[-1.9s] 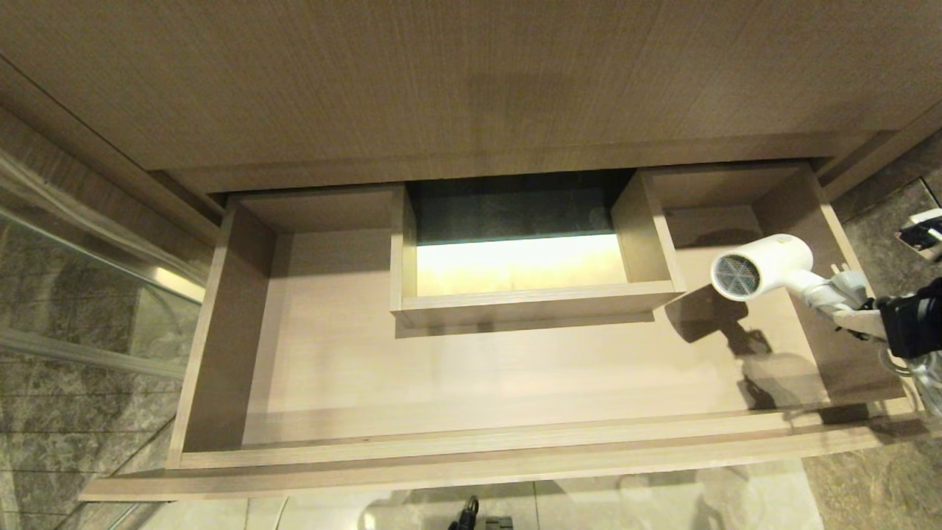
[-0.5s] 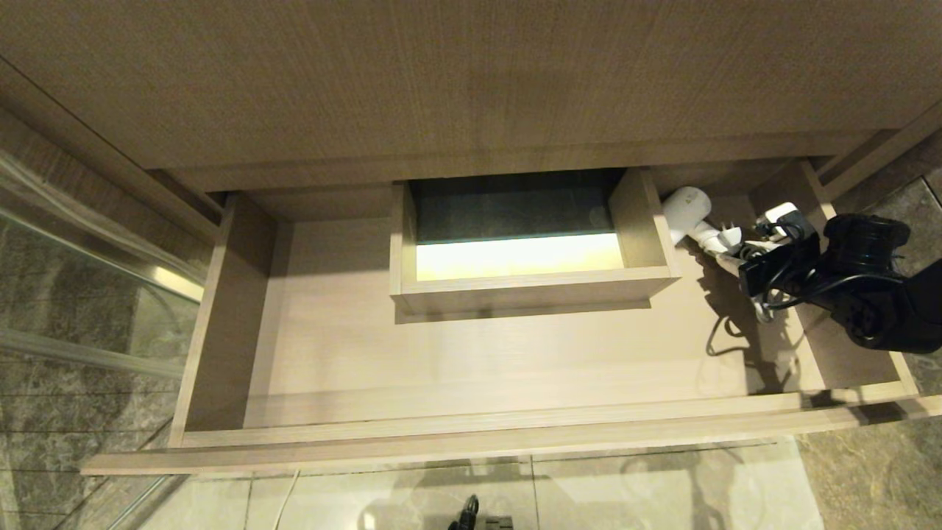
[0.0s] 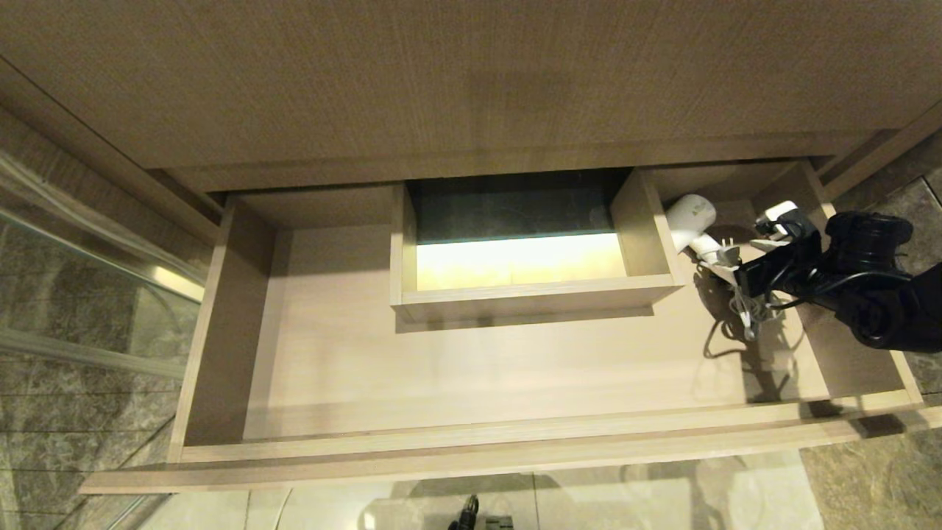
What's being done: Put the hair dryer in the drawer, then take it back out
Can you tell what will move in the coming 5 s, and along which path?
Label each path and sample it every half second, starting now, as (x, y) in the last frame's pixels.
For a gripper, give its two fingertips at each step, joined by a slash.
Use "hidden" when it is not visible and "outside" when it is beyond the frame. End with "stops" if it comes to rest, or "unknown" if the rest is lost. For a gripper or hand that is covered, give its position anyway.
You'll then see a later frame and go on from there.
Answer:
white hair dryer: (709, 253) (710, 255) (712, 257) (712, 259) (712, 259) (711, 255) (705, 232) (687, 175) (678, 153) hidden hidden
wooden drawer: (533, 331) (533, 333) (533, 334) (533, 336) (533, 336) (533, 332) (531, 307) (524, 243) (522, 216) (520, 202) (520, 197)
robot's right gripper: (707, 273)/(747, 254) (763, 248)/(813, 228) (881, 300)/(884, 300) outside (925, 515)/(927, 514) (895, 480)/(897, 480) (866, 409)/(868, 408) (867, 247)/(869, 247) (870, 286)/(872, 286) (890, 320)/(892, 319) outside

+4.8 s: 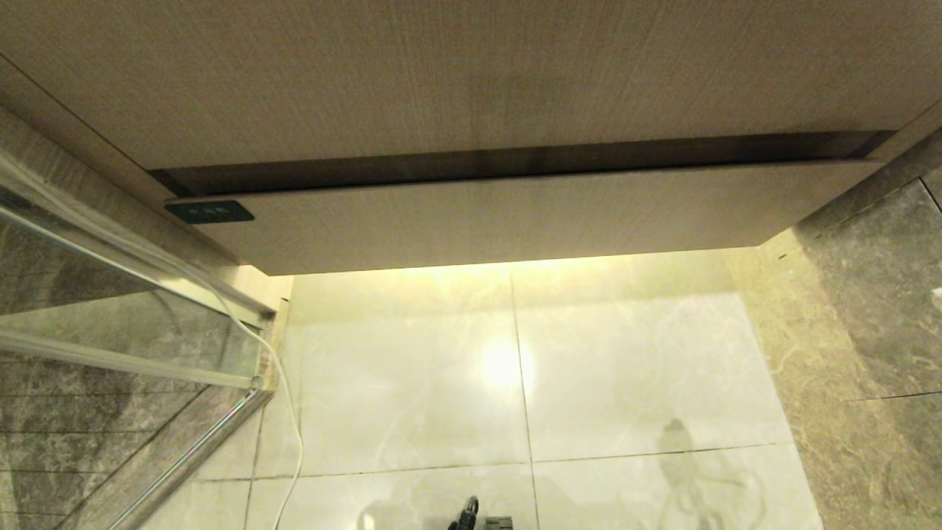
white hair dryer: hidden hidden hidden (677, 153) (682, 164) (687, 177) (693, 195) (694, 197) hidden hidden hidden
wooden drawer: (520, 196) (520, 199) (520, 204) (521, 215) (523, 229) (524, 244) (526, 263) (526, 267) (522, 218) (520, 187) (520, 187)
robot's right gripper: (926, 306)/(928, 305) outside outside (925, 382)/outside (846, 366)/(906, 309) (789, 342)/(841, 299) (798, 383)/(850, 342) (794, 368)/(850, 331) (753, 267)/(814, 245) (742, 213)/(806, 197) (773, 244)/(821, 227)

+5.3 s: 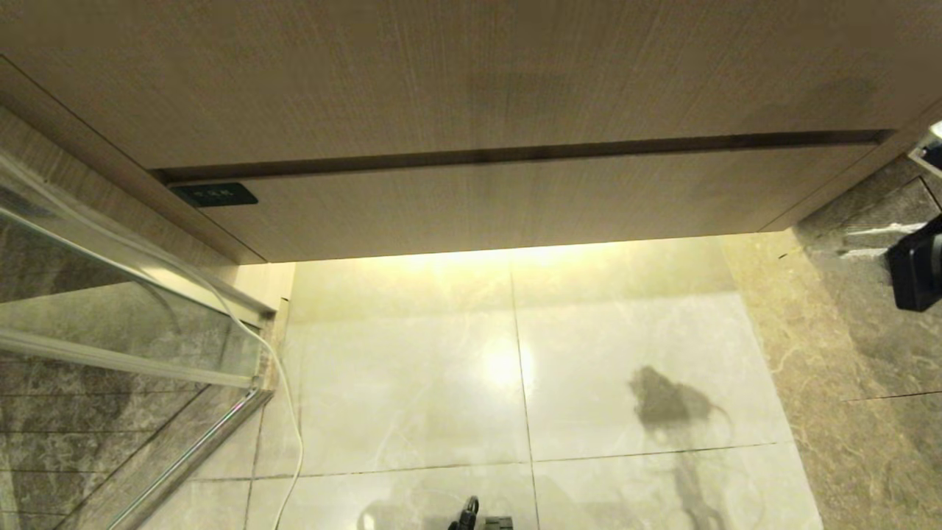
robot's right gripper: (802, 264)/(831, 247) (852, 231)/(854, 229) (794, 192)/(795, 189) (694, 245)/(713, 182) (650, 215)/(669, 135) (631, 251)/(639, 171) (612, 242)/(621, 165) (597, 233)/(608, 160) (588, 222)/(602, 151) (586, 229)/(600, 159) (590, 240)/(604, 173)

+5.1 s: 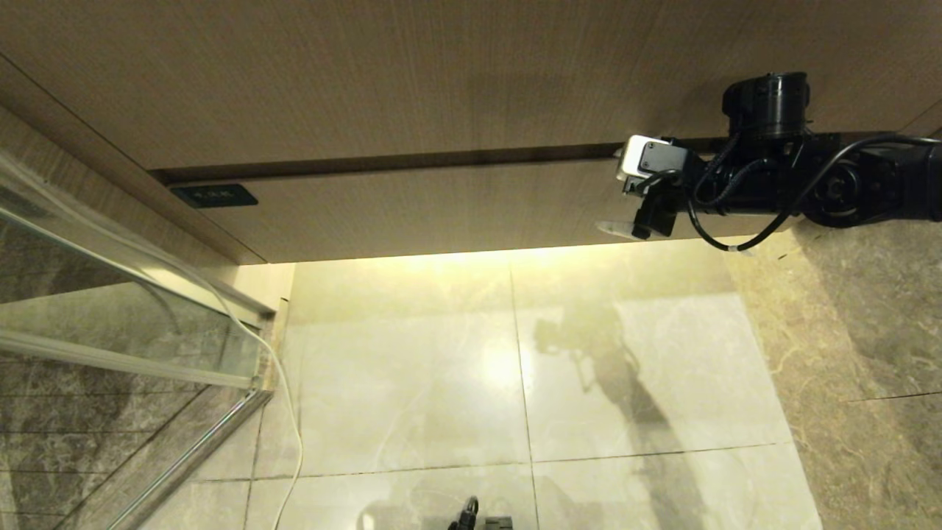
wooden drawer: (520, 188) (520, 190) (520, 187) (520, 187) (520, 187) (520, 187) (520, 190) (520, 192) (521, 205) (522, 221) (524, 243)
robot's right gripper: (593, 247)/(608, 181) (609, 265)/(627, 200) (616, 260)/(635, 192) (616, 242)/(641, 170) (605, 226)/(632, 155) (596, 230)/(622, 161) (586, 225)/(612, 158) (591, 250)/(612, 187) (610, 278)/(628, 216) (620, 294)/(636, 230) (647, 303)/(666, 234)

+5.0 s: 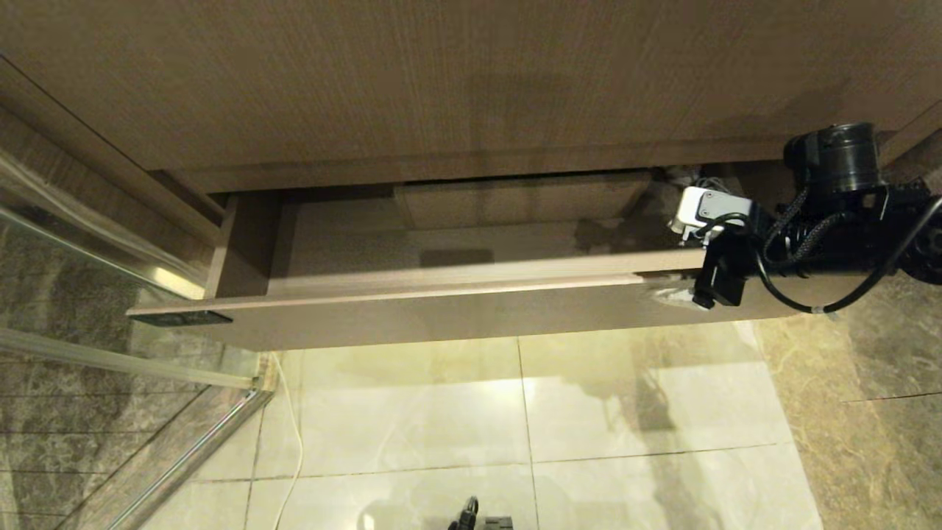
white hair dryer: (686, 175) (691, 190) (696, 207) (701, 223) (706, 240) (711, 252) (712, 256) stops
wooden drawer: (524, 243) (525, 260) (527, 279) (529, 298) (531, 318) (532, 331) stops
robot's right gripper: (647, 303)/(666, 234) (700, 358)/(718, 280) (776, 444)/(803, 351) (837, 402)/(856, 366) (836, 313)/(838, 312) (794, 276)/(812, 265) (750, 278)/(788, 255) (719, 277)/(759, 248) (701, 279)/(740, 250) (692, 289)/(729, 259) (701, 284)/(718, 269)

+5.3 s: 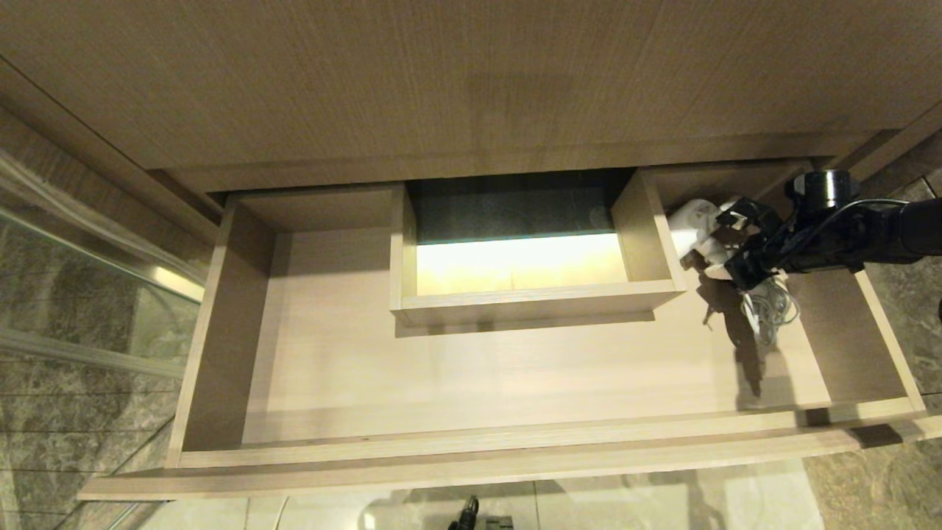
white hair dryer: (720, 258) (755, 227) (841, 183) (911, 183) hidden hidden hidden hidden hidden hidden hidden
wooden drawer: (533, 336) (533, 336) (533, 336) (533, 336) (535, 338) (538, 340) (540, 343) (537, 349) (533, 354) (530, 360) (528, 364)
robot's right gripper: (707, 281)/(724, 266) (740, 259)/(761, 243) (837, 222)/(865, 203) outside outside outside outside outside outside outside outside

